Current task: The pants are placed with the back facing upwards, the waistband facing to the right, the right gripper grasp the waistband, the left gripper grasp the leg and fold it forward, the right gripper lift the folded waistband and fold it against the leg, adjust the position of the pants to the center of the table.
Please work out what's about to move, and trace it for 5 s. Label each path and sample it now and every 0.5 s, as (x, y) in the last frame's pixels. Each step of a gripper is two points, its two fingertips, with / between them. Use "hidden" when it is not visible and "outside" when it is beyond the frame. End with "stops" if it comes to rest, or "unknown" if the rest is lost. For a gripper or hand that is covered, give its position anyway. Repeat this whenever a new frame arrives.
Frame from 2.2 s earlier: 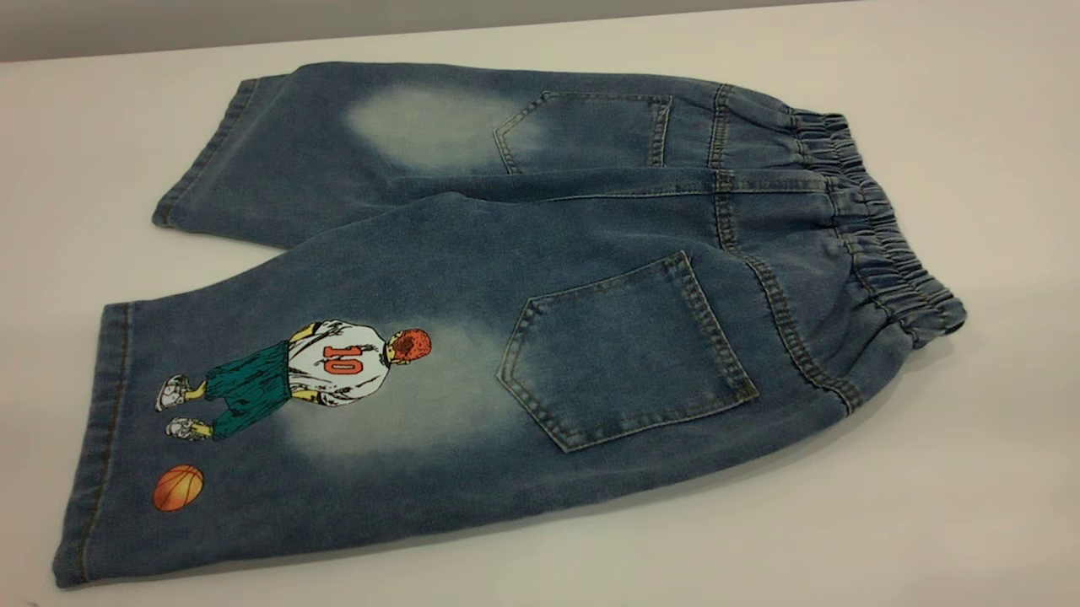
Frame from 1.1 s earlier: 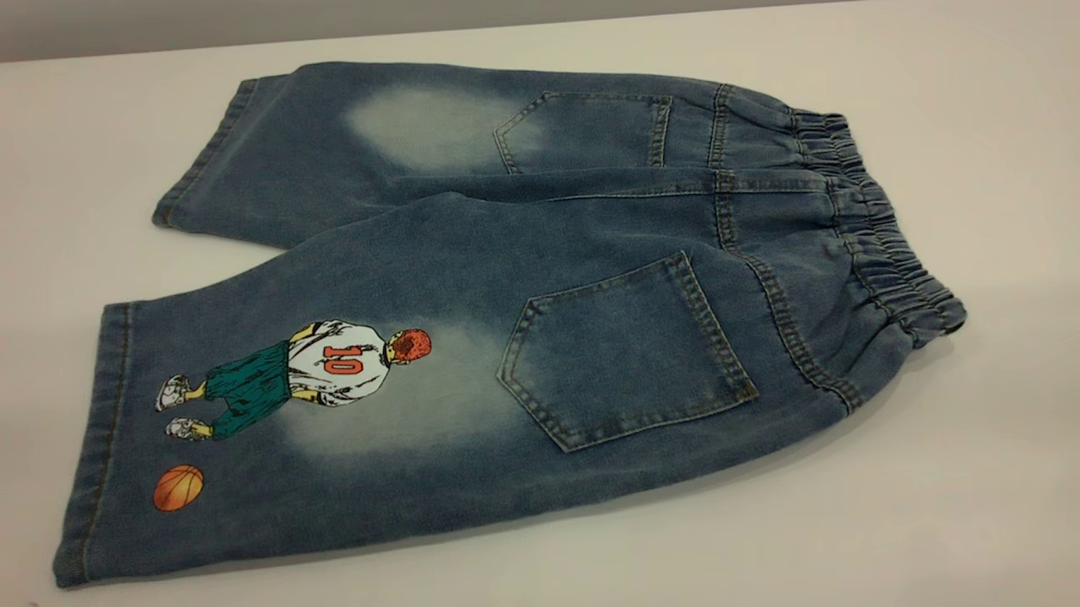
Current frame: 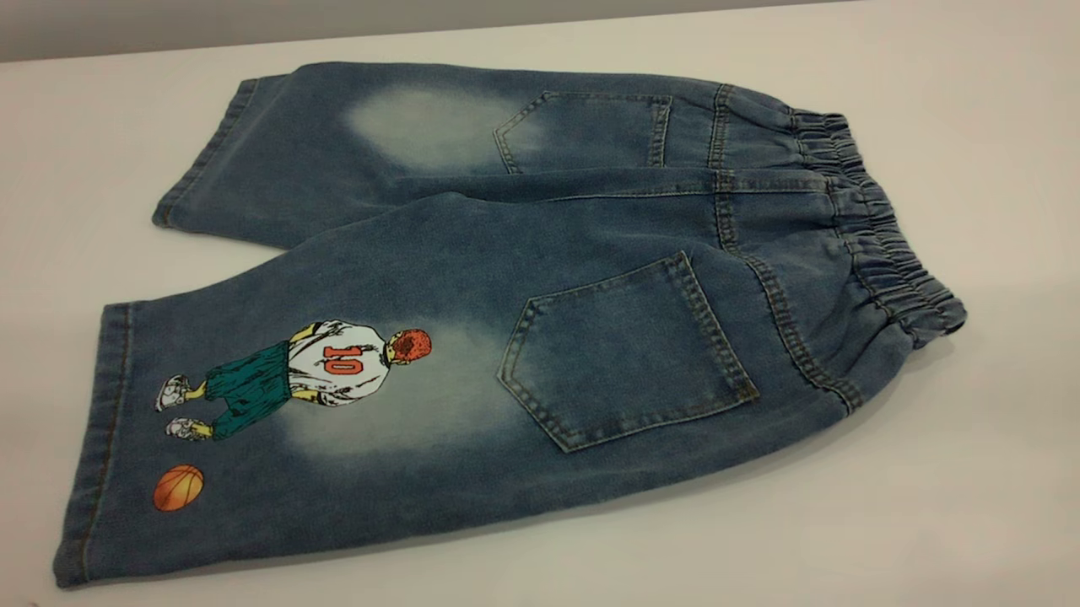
robot's left gripper: outside outside outside outside outside outside outside outside outside (93, 273)/(127, 296) (56, 509)/(76, 552)
robot's right gripper: outside outside outside (971, 243)/(1030, 262) (957, 250)/(1001, 284) (914, 262)/(947, 303) (905, 305)/(938, 346) (872, 276)/(900, 318) (876, 285)/(896, 315) (861, 247)/(863, 251) (858, 234)/(859, 238)

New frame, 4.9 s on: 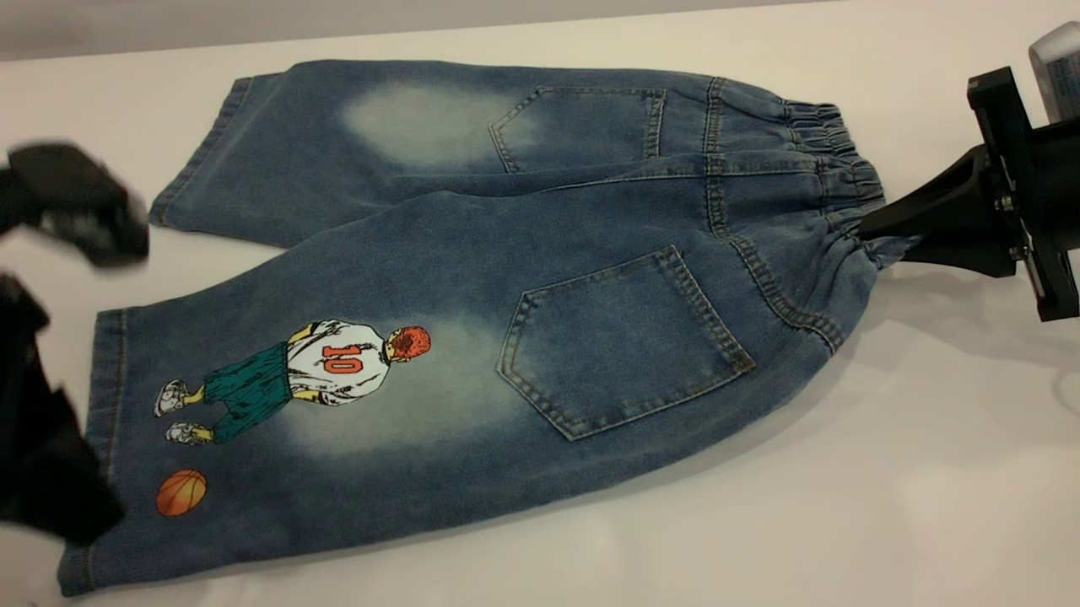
blue denim pants: (486, 295) (485, 294) (484, 293) (484, 293) (484, 287) (483, 275) (532, 230) (546, 177) (557, 149) (565, 141) (565, 142)
robot's left gripper: (62, 501)/(82, 542) (54, 502)/(76, 548) (75, 550)/(97, 592) (78, 562)/(100, 604) (92, 559)/(105, 581) (135, 469)/(138, 474) (102, 282)/(106, 286) (68, 9)/(73, 13) outside outside (286, 20)/(289, 23)
robot's right gripper: (858, 234)/(859, 238) (854, 222)/(855, 226) (853, 221)/(855, 226) (852, 219)/(854, 224) (852, 218)/(853, 223) (838, 164)/(839, 171) (905, 157)/(905, 165) (984, 76)/(984, 84) (985, 86)/(985, 94) (909, 108)/(910, 115) (909, 109)/(910, 115)

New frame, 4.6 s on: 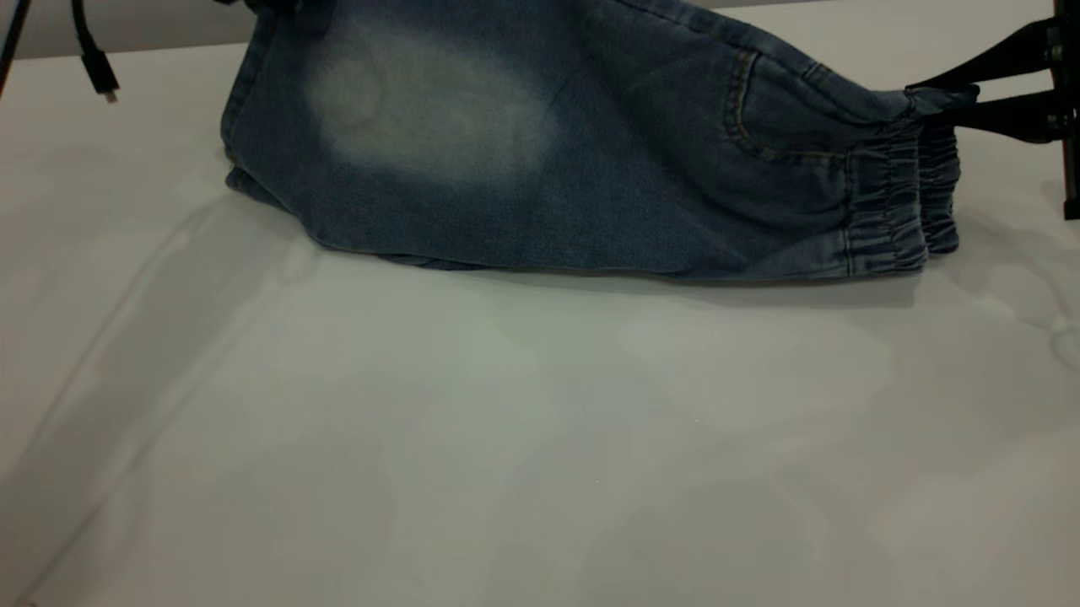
blue denim pants: (565, 140) (565, 143) (595, 158) (600, 161) (599, 160) (599, 159) (598, 153) (596, 146) (592, 140) (575, 133) (588, 122)
robot's left gripper: outside (284, 11)/(288, 15) outside/(305, 20) outside/(306, 27) outside/(315, 22) (303, 12)/(344, 43) (344, 28)/(383, 60) (387, 51)/(424, 84) (434, 59)/(469, 94) (535, 39)/(570, 77) (602, 126)/(633, 152)
robot's right gripper: (903, 99)/(904, 106) (906, 102)/(908, 110) (904, 78)/(910, 118) (909, 16)/(916, 112) (893, 164)/(926, 247) (869, 192)/(895, 274) (862, 178)/(885, 257) (874, 157)/(893, 220) (886, 164)/(888, 171) (863, 86)/(863, 90) outside

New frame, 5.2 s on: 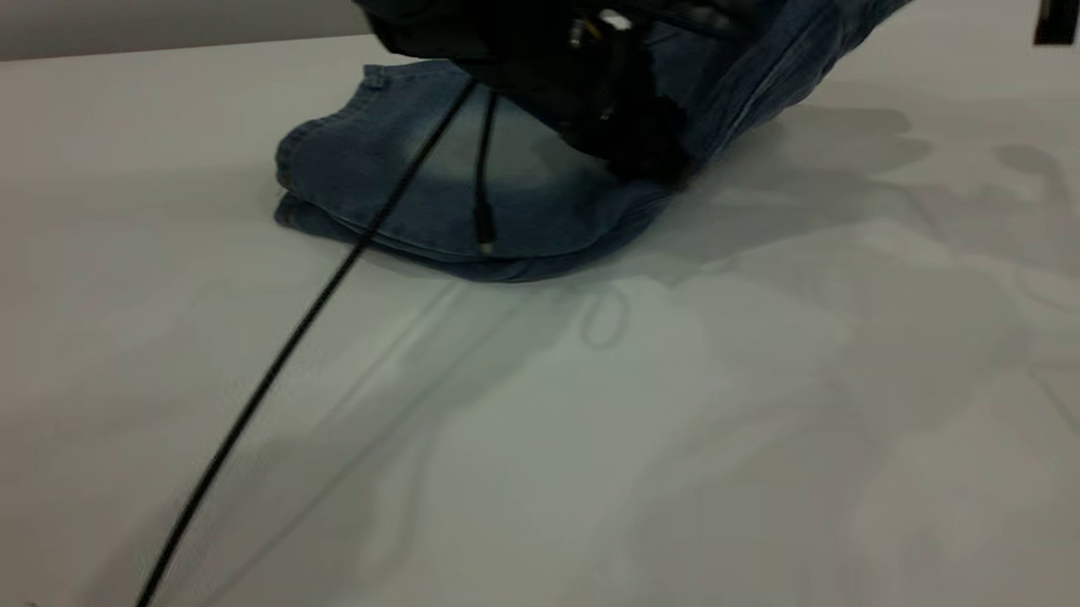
blue denim pants: (599, 118) (620, 132) (641, 146) (652, 154) (655, 157) (657, 163) (645, 180) (612, 200) (586, 211) (579, 211) (568, 218)
robot's left gripper: (640, 137)/(671, 165) (725, 132)/(758, 160) (599, 158)/(626, 184) (530, 189)/(553, 215) (627, 210)/(652, 233) (587, 43)/(615, 62) outside outside outside outside outside
robot's right gripper: outside outside outside outside outside outside outside outside (511, 65)/(515, 68) (474, 45)/(480, 49) (389, 17)/(424, 43)

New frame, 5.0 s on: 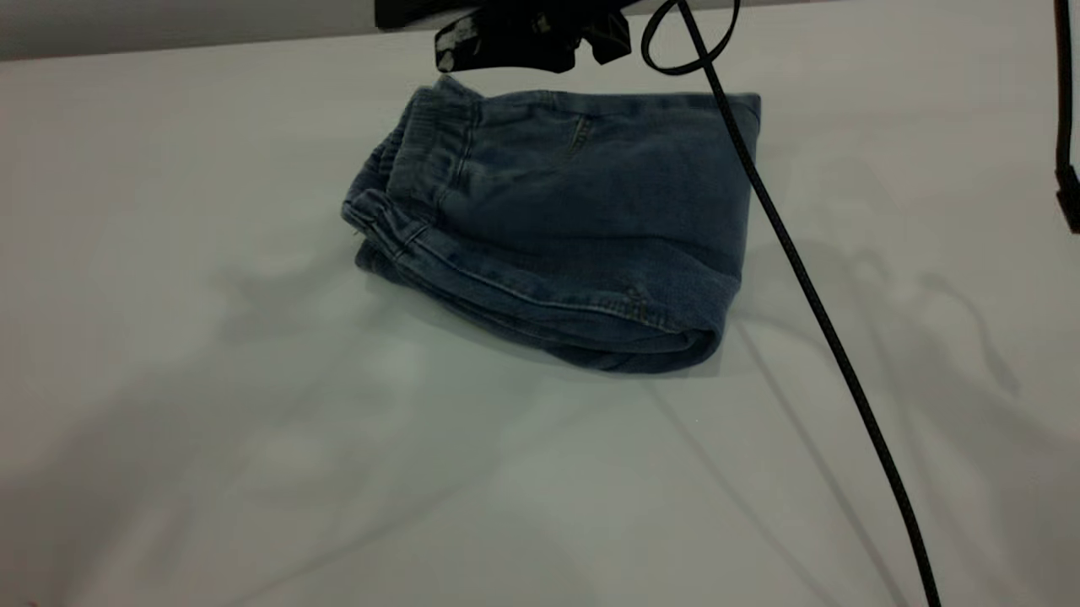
blue denim pants: (567, 219) (569, 221) (569, 221) (569, 221) (569, 221) (569, 223) (570, 235) (574, 251) stops
robot's right gripper: (385, 10)/(425, 40) outside/(351, 25) (250, 55)/(331, 93) (395, 70)/(469, 98) (427, 195)/(483, 230) (453, 234)/(506, 267) (471, 274)/(535, 293) (475, 301)/(545, 302) (441, 170)/(518, 174) outside outside

